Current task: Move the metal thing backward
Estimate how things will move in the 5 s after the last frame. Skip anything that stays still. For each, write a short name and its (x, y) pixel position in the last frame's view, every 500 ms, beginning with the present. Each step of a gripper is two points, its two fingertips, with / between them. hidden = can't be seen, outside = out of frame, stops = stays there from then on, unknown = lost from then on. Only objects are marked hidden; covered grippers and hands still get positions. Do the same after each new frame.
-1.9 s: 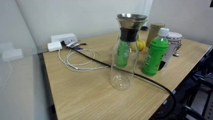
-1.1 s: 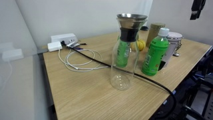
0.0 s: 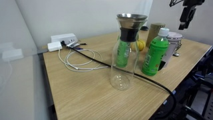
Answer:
gripper: (185, 28)/(181, 30) (186, 30)/(183, 31) (190, 38)/(188, 40) (188, 38)/(186, 40) (187, 38)/(183, 41) (184, 43)/(179, 47) (184, 44)/(179, 48) (183, 45)/(178, 48) (184, 47)/(178, 50) (182, 51)/(177, 54) (180, 51)/(174, 55)

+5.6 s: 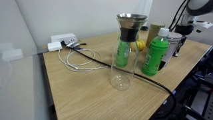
metal spoon: (174, 54) (174, 54) (174, 53) (174, 44) hidden hidden hidden hidden hidden hidden hidden
gripper: (176, 53)/(174, 54) (175, 53)/(175, 53) (175, 52)/(175, 52) (175, 44)/(175, 44) (174, 42)/(173, 42) (168, 42)/(168, 42) (167, 43)/(166, 43) (168, 42)/(164, 43) (172, 36)/(164, 38) (180, 26)/(171, 29) (185, 24)/(176, 26)

